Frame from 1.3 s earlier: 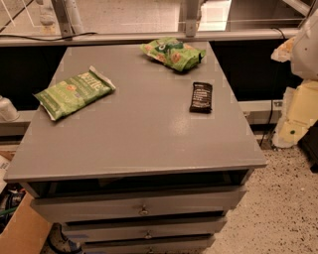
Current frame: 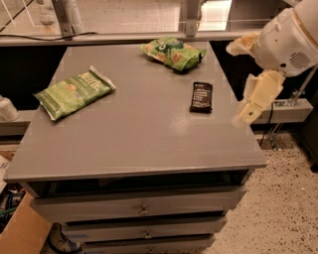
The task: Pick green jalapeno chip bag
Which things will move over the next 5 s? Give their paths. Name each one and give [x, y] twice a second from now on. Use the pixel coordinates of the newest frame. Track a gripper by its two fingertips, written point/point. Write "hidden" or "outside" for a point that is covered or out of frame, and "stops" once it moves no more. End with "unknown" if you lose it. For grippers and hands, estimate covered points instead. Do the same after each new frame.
green Kettle jalapeno chip bag: [75, 93] [75, 93] [75, 93] [75, 93] [75, 93] [75, 93] [75, 93] [75, 93] [73, 93] [74, 89] [80, 80]
robot gripper with yellow fingers: [235, 123]/[227, 50] [206, 121]/[195, 44] [184, 119]/[176, 42] [155, 111]/[158, 39] [122, 100]/[135, 35] [99, 96]/[116, 39] [80, 99]/[99, 49] [75, 103]/[94, 58] [73, 105]/[88, 66] [76, 100]/[86, 70] [83, 84]/[91, 69]

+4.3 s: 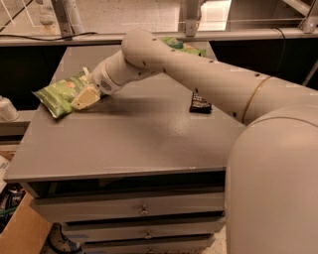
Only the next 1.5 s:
green Kettle jalapeno chip bag: [72, 92] [78, 83] [75, 57] [69, 33]
robot gripper with yellow fingers: [73, 106]/[84, 70] [81, 89]/[90, 69] [79, 60]/[87, 45] [74, 36]/[83, 21]

